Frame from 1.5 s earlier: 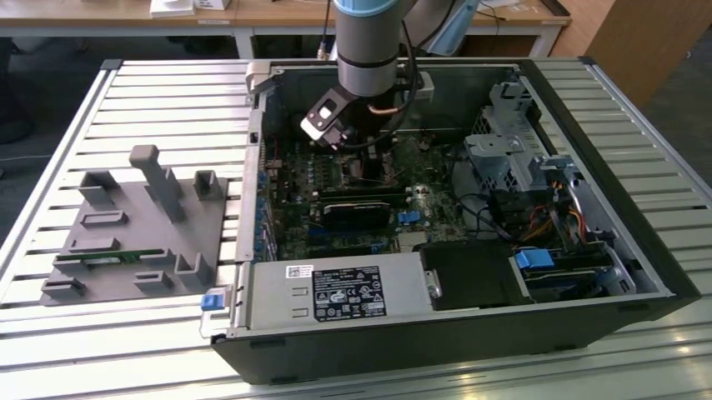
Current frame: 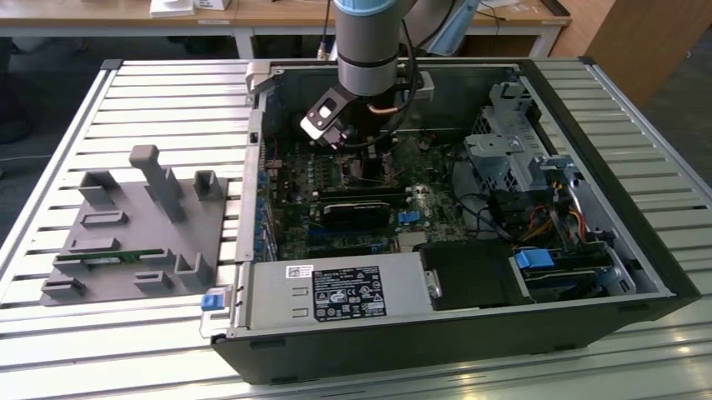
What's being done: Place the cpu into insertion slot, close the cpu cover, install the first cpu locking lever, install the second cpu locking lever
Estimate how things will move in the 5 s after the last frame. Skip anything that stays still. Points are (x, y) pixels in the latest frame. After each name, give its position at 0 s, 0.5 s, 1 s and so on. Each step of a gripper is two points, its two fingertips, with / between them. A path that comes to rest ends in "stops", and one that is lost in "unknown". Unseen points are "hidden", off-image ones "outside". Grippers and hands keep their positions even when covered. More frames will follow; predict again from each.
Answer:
gripper: (368, 187)/(364, 165) (368, 185)/(364, 162) (368, 182)/(364, 163) (367, 177)/(365, 168) (366, 173)/(366, 172) stops

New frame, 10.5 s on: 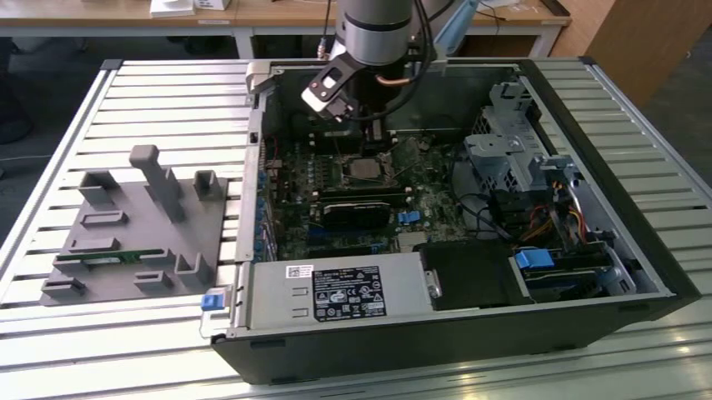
metal cpu locking lever: (363, 147) (363, 147) (365, 146) (366, 146) (369, 145) (372, 144) (373, 144) stops
gripper: (369, 161)/(369, 161) (371, 161)/(371, 161) (371, 157)/(371, 157) (373, 157)/(373, 157) (376, 157)/(376, 156) (379, 156)/(379, 156) (381, 156)/(381, 156) (382, 156)/(382, 156) (382, 155)/(382, 155) stops

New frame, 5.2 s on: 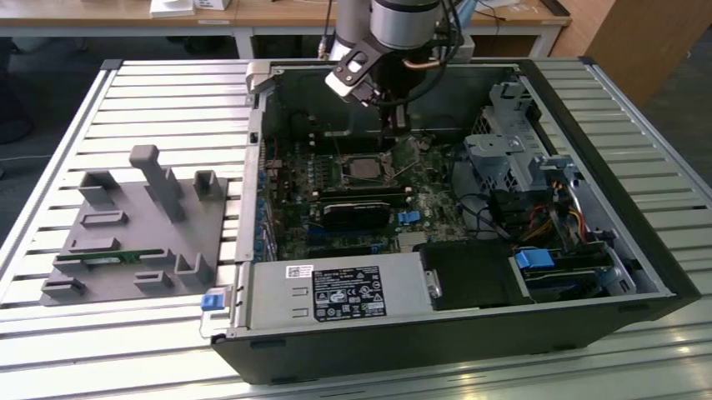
metal cpu locking lever: (379, 143) (380, 143) (383, 144) (386, 144) (388, 144) (389, 144) stops
gripper: (387, 151)/(386, 151) (387, 151)/(387, 150) (390, 151)/(390, 150) (395, 150)/(395, 150) (398, 150)/(398, 150) (400, 150)/(400, 150) (402, 150)/(402, 150) stops

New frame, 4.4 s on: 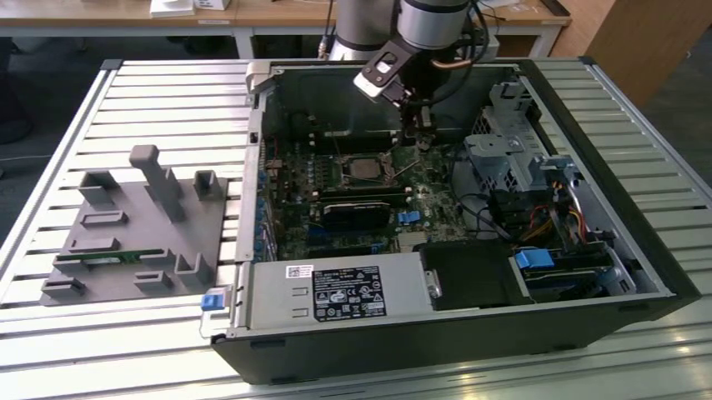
gripper: (406, 151)/(406, 150) (407, 151)/(407, 150) (408, 151)/(408, 150) (410, 150)/(410, 150) (412, 150)/(412, 150) (414, 150)/(414, 150) (416, 150)/(416, 150) (417, 149)/(417, 149) stops

